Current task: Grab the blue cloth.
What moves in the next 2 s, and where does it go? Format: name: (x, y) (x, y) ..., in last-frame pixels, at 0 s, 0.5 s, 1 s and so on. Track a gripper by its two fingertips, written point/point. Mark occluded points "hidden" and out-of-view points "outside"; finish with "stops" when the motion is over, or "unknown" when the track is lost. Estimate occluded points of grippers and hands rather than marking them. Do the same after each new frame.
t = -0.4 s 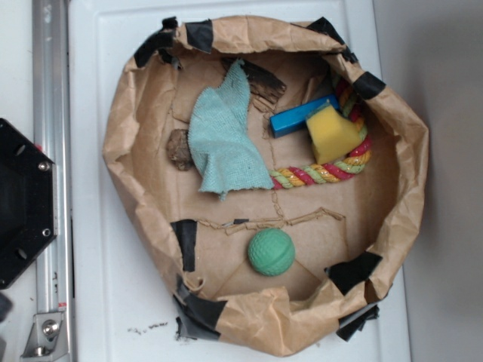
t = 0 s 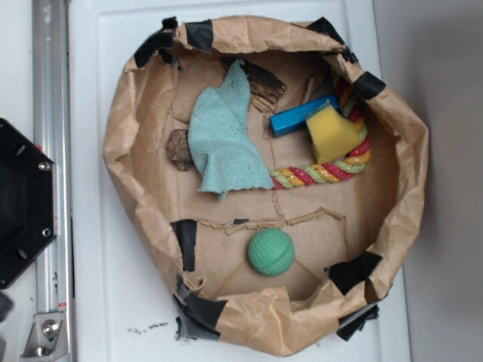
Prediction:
light blue cloth: (227, 139) (227, 139) (227, 139) (224, 145) (222, 149)
black robot gripper: outside (213, 117)/(210, 195) (230, 125)/(228, 195) (227, 154)/(224, 191) (225, 171)/(222, 189)

